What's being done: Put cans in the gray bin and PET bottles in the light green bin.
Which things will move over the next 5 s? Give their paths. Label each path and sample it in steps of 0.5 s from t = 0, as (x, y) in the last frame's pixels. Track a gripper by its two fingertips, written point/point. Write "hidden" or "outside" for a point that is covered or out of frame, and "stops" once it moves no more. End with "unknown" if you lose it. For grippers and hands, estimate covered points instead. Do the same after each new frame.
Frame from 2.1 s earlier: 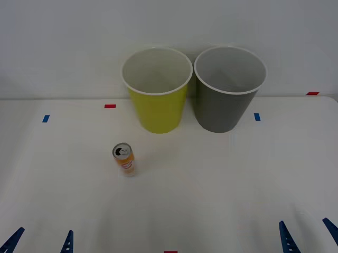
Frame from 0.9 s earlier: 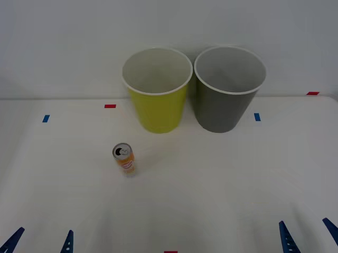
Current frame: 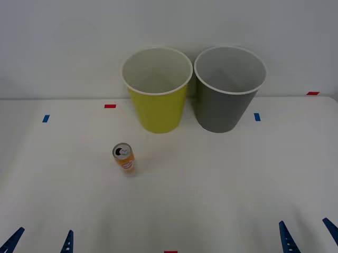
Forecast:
robot's left gripper: (69, 233)/(24, 230) (69, 233)/(24, 230) (69, 233)/(24, 230) (69, 233)/(24, 230) (79, 233)/(39, 216) (98, 216)/(67, 192) (121, 197)/(96, 174) (122, 181)/(97, 160) (130, 172)/(106, 152) (139, 165)/(115, 146) (146, 161)/(122, 143)

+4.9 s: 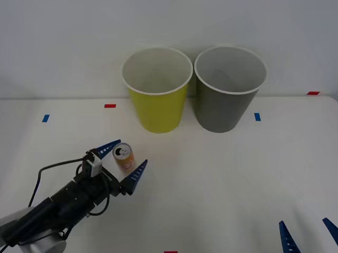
orange drink can: (125, 160) (125, 160) (129, 159) (130, 159) (139, 155) (142, 142) (127, 116) (108, 67) (111, 25) (140, 4) (180, 0)
robot's left gripper: (145, 162)/(121, 143) (146, 160)/(126, 144) (138, 153)/(136, 152) (138, 152)/(137, 152) (149, 147)/(148, 146) (154, 136)/(153, 135) (138, 109)/(137, 109) (123, 53)/(122, 53) (121, 1)/(119, 0) outside outside

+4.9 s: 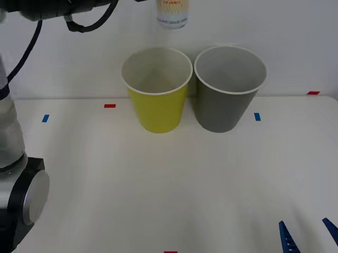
orange drink can: (172, 0) (201, 0) (229, 0) (241, 4) (243, 11) (245, 17) (240, 42) (235, 71) (229, 97) (226, 100) (223, 102)
robot's left gripper: outside outside outside outside (258, 1)/(257, 0) (256, 8)/(255, 7) (257, 8)/(256, 7) (268, 11)/(242, 0) (273, 7)/outside (274, 3)/outside (239, 7)/outside

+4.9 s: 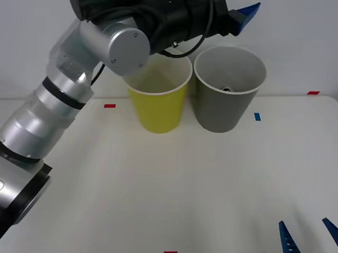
robot's left gripper: (254, 6)/outside (195, 13)/outside (147, 56)/(112, 35) (114, 79)/(75, 62) (96, 96)/(51, 81) (86, 134)/(42, 123) (68, 178)/(19, 169) (63, 215)/(14, 209) (66, 230)/(18, 223) stops

